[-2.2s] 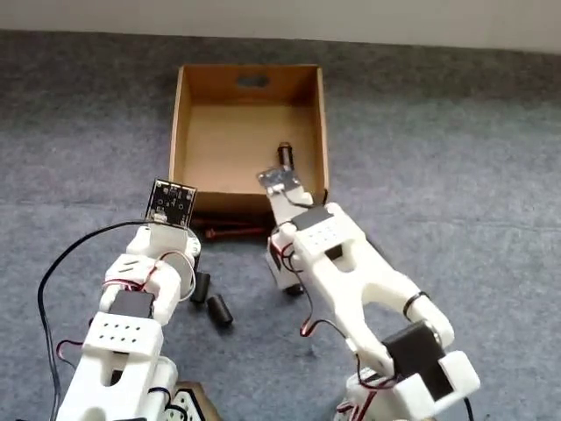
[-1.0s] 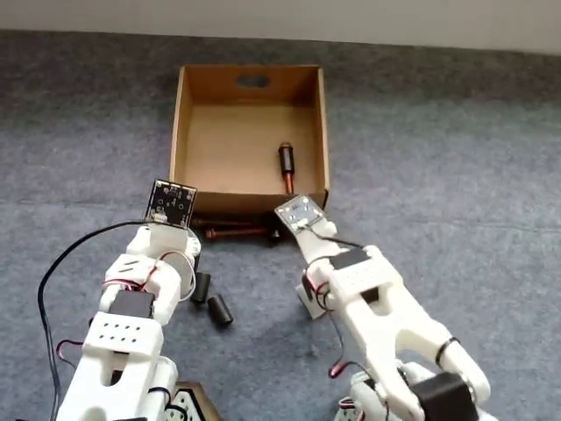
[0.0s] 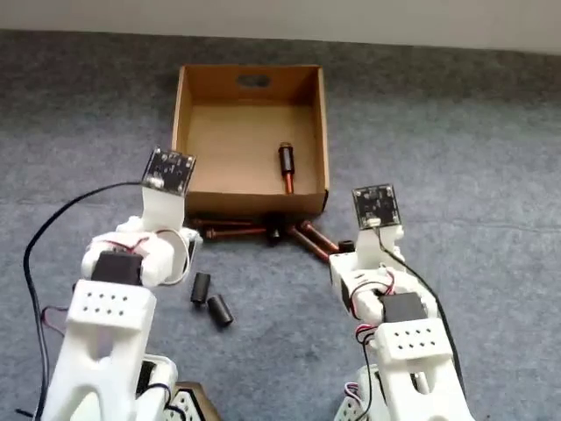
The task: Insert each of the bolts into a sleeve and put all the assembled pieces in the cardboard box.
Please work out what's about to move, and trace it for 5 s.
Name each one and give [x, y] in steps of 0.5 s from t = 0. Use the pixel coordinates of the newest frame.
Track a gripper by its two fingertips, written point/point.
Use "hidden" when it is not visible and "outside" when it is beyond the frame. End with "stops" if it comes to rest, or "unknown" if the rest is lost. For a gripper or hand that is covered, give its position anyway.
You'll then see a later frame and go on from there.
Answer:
copper bolt: [236, 232] [236, 232] [236, 232] [236, 232] [237, 236] [229, 245] [214, 259] [223, 266] [223, 266] [223, 267] [216, 268]
left gripper: [171, 233]/[181, 235] [195, 225]/[211, 229] [205, 223]/[224, 231] [207, 226]/[220, 237] [208, 225]/[218, 236] [203, 229]/[210, 241] [192, 237]/[200, 249] [204, 241]/[215, 249] [200, 244]/[218, 246] [202, 250]/[216, 247] [211, 246]/[223, 246]

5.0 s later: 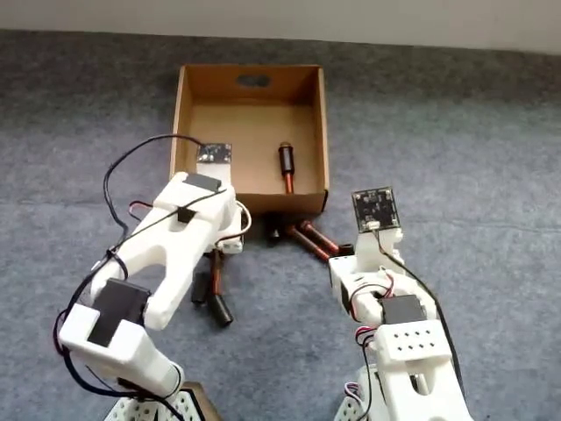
black sleeve: [346, 254] [346, 254] [346, 254] [347, 247] [348, 239] [349, 230] [342, 210] [332, 187] stops
copper bolt: [216, 268] [236, 271] [238, 268] [241, 252] [245, 233] [249, 213] [256, 177] [263, 137] [293, 139] [321, 134] [322, 132]
left gripper: [211, 246]/[223, 246] [236, 248]/[247, 251] [239, 246]/[250, 249] [240, 234]/[252, 238] [241, 220]/[254, 224] [242, 206]/[256, 211] [246, 172]/[265, 177] [252, 132]/[275, 138] [282, 132]/[309, 137] [312, 127]/[334, 132] [313, 124]/[336, 130]
right gripper: [337, 256]/[356, 253] [337, 256]/[356, 253] [337, 256]/[356, 253] [338, 248]/[357, 246] [338, 239]/[359, 236] [338, 229]/[361, 226] [330, 208]/[354, 206] [319, 185]/[345, 183] stops

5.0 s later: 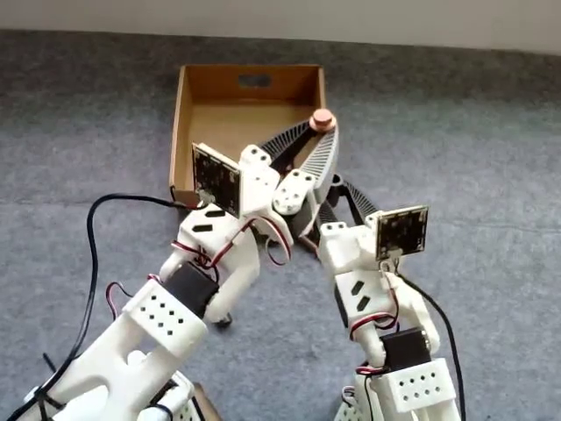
black sleeve: [334, 186] hidden hidden hidden hidden hidden hidden hidden [341, 171] [342, 125] [309, 116]
copper bolt: [321, 132] [332, 135] [335, 137] [333, 140] [335, 151] [337, 157] [337, 169] [339, 176] [340, 166] [342, 121] [309, 118]
left gripper: [312, 124]/[335, 130] [323, 127]/[345, 132] [326, 130]/[348, 136] [324, 134]/[346, 140] [326, 144]/[347, 150] [329, 150]/[350, 157] [325, 163]/[346, 172] [291, 170]/[306, 174] [242, 187]/[253, 188] [167, 228]/[177, 229] [151, 248]/[161, 249]
right gripper: [320, 184]/[345, 182] [322, 185]/[347, 183] [321, 186]/[346, 183] [320, 184]/[345, 182] [324, 182]/[349, 179] [327, 181]/[352, 179] [325, 180]/[350, 176] [326, 181]/[352, 177] [327, 167]/[354, 163] [328, 122]/[356, 120] [298, 118]/[320, 115]

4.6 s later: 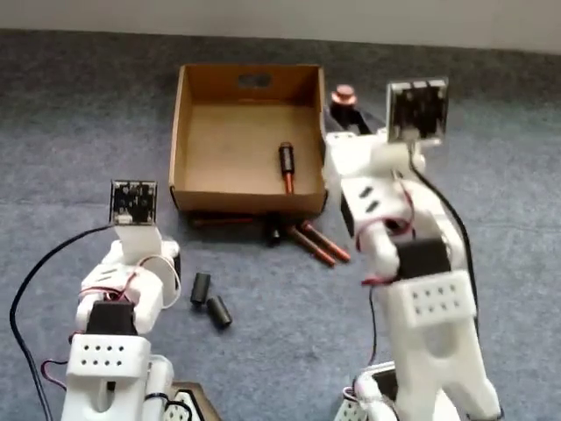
black sleeve: [343, 112] [300, 120] [274, 132] hidden hidden hidden hidden hidden hidden [306, 163] [306, 163]
copper bolt: [342, 109] [300, 123] [275, 139] hidden hidden hidden hidden hidden hidden [303, 172] [303, 172]
left gripper: [147, 239]/[157, 239] [152, 249]/[162, 250] stops
right gripper: [329, 110]/[356, 108] [289, 123]/[311, 119] [266, 142]/[286, 138] [268, 160]/[286, 156] [268, 167]/[287, 163] [272, 166]/[292, 162] [271, 168]/[294, 164] [273, 162]/[297, 158] [275, 138]/[300, 134] [280, 113]/[308, 109] [276, 135]/[304, 129]

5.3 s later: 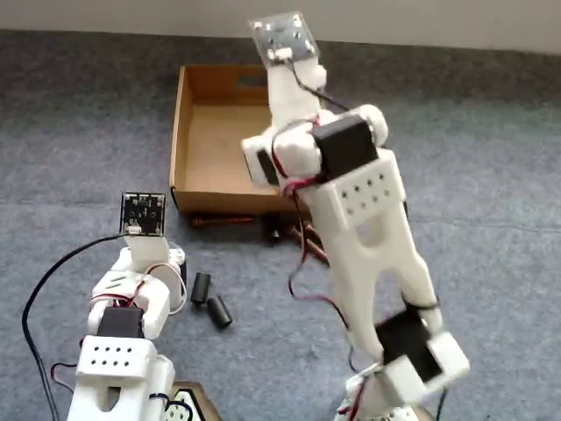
black sleeve: [220, 310] [220, 310] [220, 310] hidden hidden hidden hidden hidden [357, 236] [386, 239] [403, 242]
left gripper: [154, 253]/[164, 253] [124, 249]/[133, 248] [104, 247]/[113, 245] [102, 247]/[111, 246] [103, 247]/[112, 245] [108, 246]/[117, 244] [111, 246]/[120, 244] [124, 240]/[134, 239] [179, 226]/[190, 227] [237, 230]/[252, 229] [273, 232]/[292, 229]
right gripper: [269, 169]/[298, 160] [248, 250]/[271, 236] [226, 301]/[246, 285] [208, 310]/[228, 294] [219, 312]/[237, 300] [265, 300]/[282, 290] [293, 294]/[310, 284] [308, 277]/[325, 269] [346, 240]/[368, 238] [375, 240]/[398, 242] [391, 242]/[414, 246]

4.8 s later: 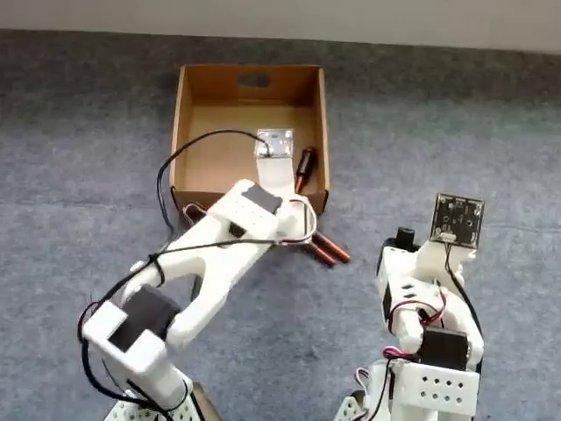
copper bolt: [310, 246] [310, 246] [310, 246] [310, 246] [310, 246] [310, 246] [310, 246] [307, 250] [301, 257] [295, 265] [291, 271]
left gripper: [272, 232]/[289, 230] [276, 232]/[295, 227] [283, 232]/[302, 227] [285, 234]/[303, 228] [287, 235]/[303, 229] [288, 236]/[301, 229] [290, 236]/[300, 229] [290, 239]/[300, 232] [289, 242]/[299, 238] [288, 245]/[299, 243] [288, 249]/[299, 250]

